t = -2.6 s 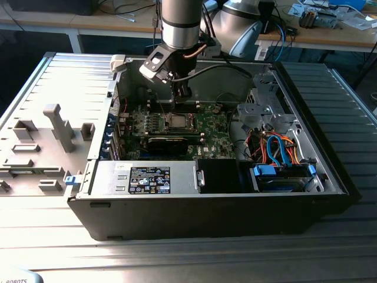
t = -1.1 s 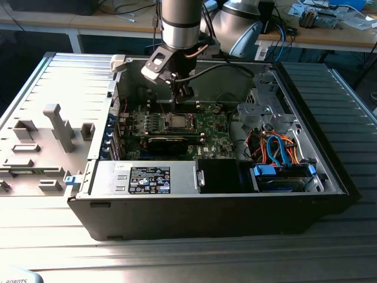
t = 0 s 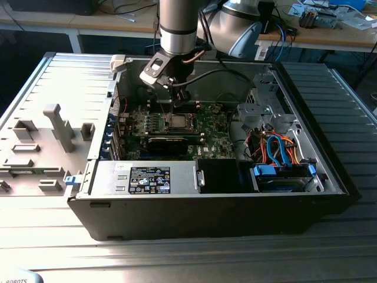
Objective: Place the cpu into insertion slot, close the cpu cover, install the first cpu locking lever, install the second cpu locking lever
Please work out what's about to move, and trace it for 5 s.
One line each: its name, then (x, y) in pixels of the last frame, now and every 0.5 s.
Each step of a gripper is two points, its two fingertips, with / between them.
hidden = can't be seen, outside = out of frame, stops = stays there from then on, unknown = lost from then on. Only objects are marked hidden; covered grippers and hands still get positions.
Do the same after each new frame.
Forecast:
gripper: (176, 112)/(176, 112) (174, 114)/(174, 114) (173, 118)/(173, 118) (173, 121)/(173, 121) (174, 121)/(174, 121) (177, 118)/(177, 117) (178, 112)/(178, 111) stops

